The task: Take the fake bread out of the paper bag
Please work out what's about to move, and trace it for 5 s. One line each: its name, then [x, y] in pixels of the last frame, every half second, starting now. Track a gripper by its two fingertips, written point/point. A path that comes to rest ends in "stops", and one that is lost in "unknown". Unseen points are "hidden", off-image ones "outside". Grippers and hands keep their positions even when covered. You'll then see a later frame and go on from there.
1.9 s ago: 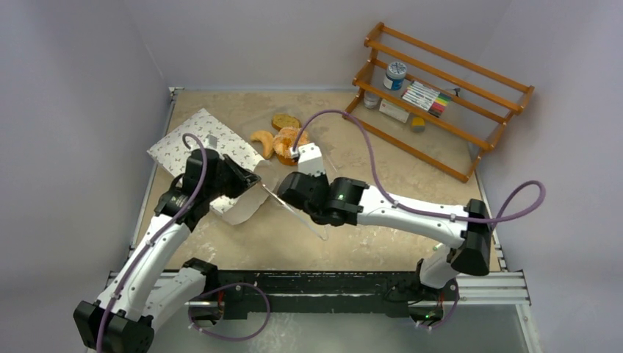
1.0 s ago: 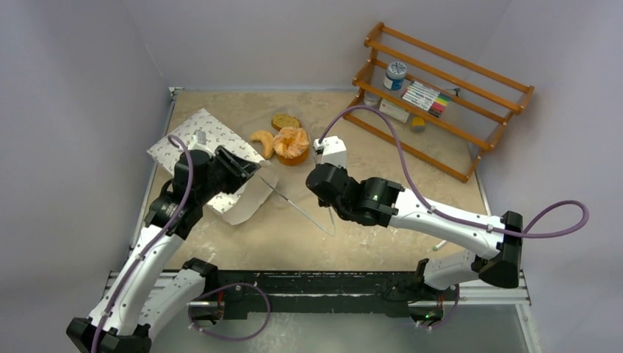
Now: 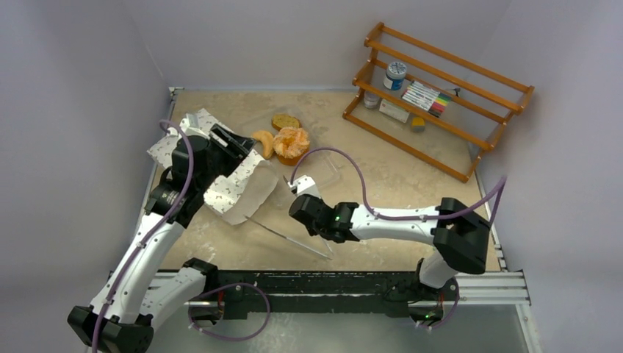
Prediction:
metal tongs: [296, 226] [290, 217] [287, 215] [287, 215] [286, 215] [284, 215] [284, 216] [286, 217] [288, 222] [294, 233] [292, 234]
robot's left gripper: [244, 152]/[254, 141] [241, 159]/[251, 148] [241, 164]/[252, 153] [238, 169]/[254, 155] [230, 178]/[251, 161] [224, 178]/[247, 161] [221, 180]/[244, 163] [213, 183]/[238, 166] [190, 176]/[213, 153] [177, 176]/[194, 147] [175, 172]/[192, 143]
robot's right gripper: [311, 220]/[311, 220] [302, 211]/[302, 211] [290, 205]/[302, 198] [280, 207]/[295, 197] [282, 225]/[303, 208] [284, 237]/[303, 219] [282, 236]/[299, 219] [288, 233]/[300, 223] [293, 246]/[304, 237] [300, 252]/[311, 243] [298, 250]/[308, 242]

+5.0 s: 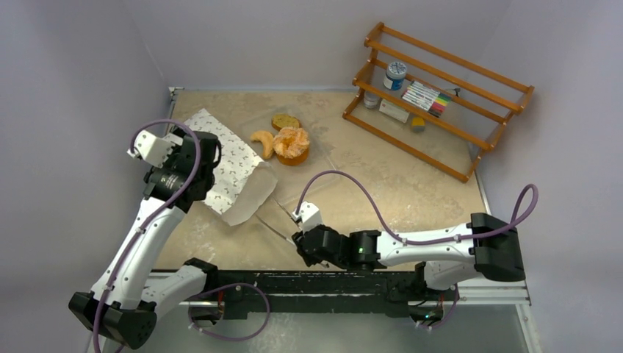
metal tongs: [292, 234] [289, 230] [267, 220] [247, 207] [242, 198] [242, 197] [242, 198] [242, 200] [243, 201] [245, 202] [248, 204]
robot's left gripper: [175, 172]/[192, 143] [168, 174]/[183, 144] [162, 176]/[177, 146] stops
robot's right gripper: [298, 250]/[308, 242] [297, 246]/[306, 238] [274, 236]/[284, 225] [260, 218]/[272, 206] [260, 217]/[266, 211] [256, 214]/[265, 204] [252, 212]/[264, 200] [249, 217]/[264, 202] [250, 222]/[261, 209] [254, 219]/[260, 213] [258, 221]/[264, 214]

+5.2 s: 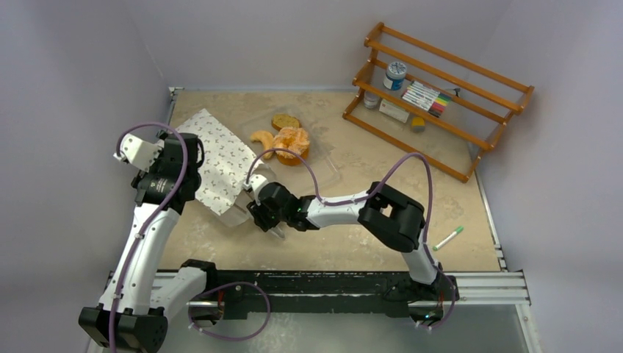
metal tongs: [247, 204] [242, 201] [247, 202] [251, 202] [247, 188] [248, 184] [253, 188] stops
robot's left gripper: [164, 179]/[180, 150] [164, 179]/[180, 149] [164, 179]/[180, 149] [165, 179]/[181, 150] [166, 178]/[182, 149] [159, 178]/[175, 149] [151, 182]/[163, 154] [142, 177]/[151, 150] [148, 171]/[152, 145] [153, 172]/[155, 148] [159, 154]/[159, 154]
robot's right gripper: [256, 222]/[264, 214] [250, 221]/[261, 210] [257, 217]/[258, 216] [260, 219]/[266, 213] [255, 200]/[262, 195] [264, 206]/[271, 200] stops

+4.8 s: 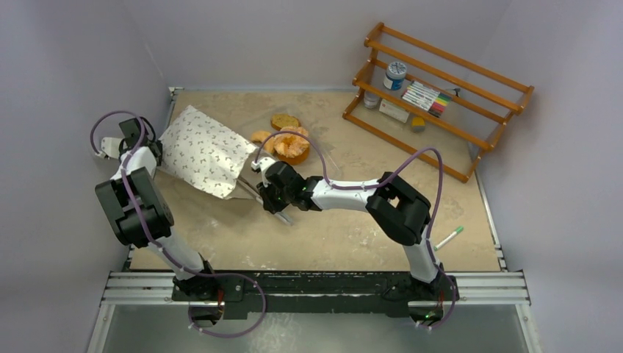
patterned paper bag: [207, 153] [208, 162] [209, 163] [209, 161] [208, 160] [210, 158] [214, 162] [219, 172] [216, 173] [210, 170] [207, 168]
metal tongs: [254, 191] [256, 193] [262, 196] [265, 197] [266, 198] [266, 199] [264, 199] [266, 201] [268, 198] [270, 193] [271, 192]
robot's left gripper: [157, 157]/[157, 153] [156, 155]/[156, 155] [160, 122]/[160, 122] [157, 130]/[158, 130] [155, 131]/[155, 131] [159, 123]/[159, 122] [167, 127]/[167, 127] [168, 132]/[168, 132] [168, 142]/[168, 142] [150, 140]/[150, 140] [158, 146]/[158, 145]
robot's right gripper: [265, 206]/[269, 203] [267, 207]/[271, 204] [275, 210]/[280, 207] [277, 213]/[281, 210] [280, 213]/[284, 210] [277, 213]/[281, 210] [277, 215]/[281, 212] [279, 216]/[283, 213] [282, 216]/[286, 213] [277, 207]/[281, 204] [280, 208]/[284, 205]

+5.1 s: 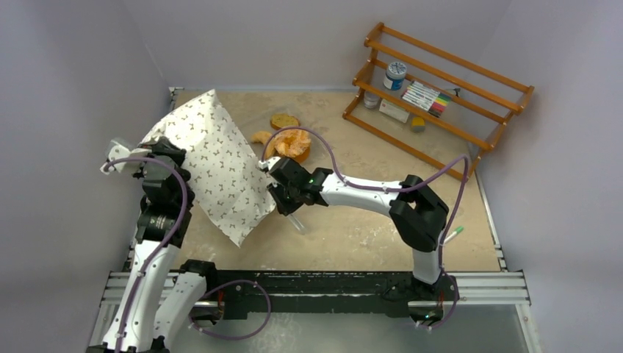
patterned paper bag: [208, 166] [207, 158] [211, 183] [216, 193] [220, 191] stops
metal tongs: [271, 193] [266, 188] [266, 186] [268, 184] [272, 190] [280, 199] [288, 209] [290, 222] [289, 228] [286, 229] [279, 225]
robot's left gripper: [163, 138]/[163, 138] [168, 131]/[168, 131] [161, 169]/[161, 169] [147, 181]/[147, 180] [161, 175]/[161, 175] [162, 175]/[162, 174] [163, 175]/[163, 175] [163, 173]/[163, 173] [163, 174]/[163, 173] [164, 176]/[164, 176] [165, 179]/[165, 179]
robot's right gripper: [280, 210]/[284, 207] [277, 203]/[281, 200] [278, 204]/[282, 201] [276, 198]/[280, 195] [277, 203]/[280, 200] [292, 206]/[296, 203] [297, 223]/[304, 219] [299, 235]/[306, 229] [299, 239]/[307, 234] [292, 240]/[301, 236] [285, 237]/[295, 233]

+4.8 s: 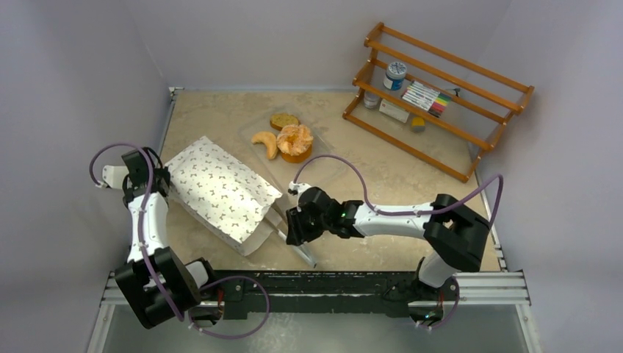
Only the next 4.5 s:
patterned paper bag: [223, 195] [222, 193] [225, 192] [223, 188] [213, 179] [214, 182] [214, 182] [216, 187] stops
metal tongs: [281, 229] [277, 217] [277, 212] [301, 235] [325, 239] [325, 221] [313, 203] [308, 211] stops
small pale bread roll: hidden hidden hidden [269, 206] [290, 198] [303, 180] [299, 170] [303, 166] [301, 166] [289, 165]
robot's left gripper: [164, 178]/[164, 178] [165, 181]/[165, 181] [165, 182]/[165, 181] [162, 176]/[162, 176] [149, 166]/[149, 165] [150, 171]/[149, 171] [149, 172]/[149, 172] [152, 177]/[152, 176] stops
robot's right gripper: [287, 241]/[297, 237] [280, 229]/[288, 226] [288, 222]/[288, 222] [307, 242]/[308, 242] [331, 248]/[331, 247] [331, 230]/[331, 230] [313, 212]/[323, 210] [311, 213]/[324, 210] [310, 224]/[321, 221] [318, 220]/[319, 220]

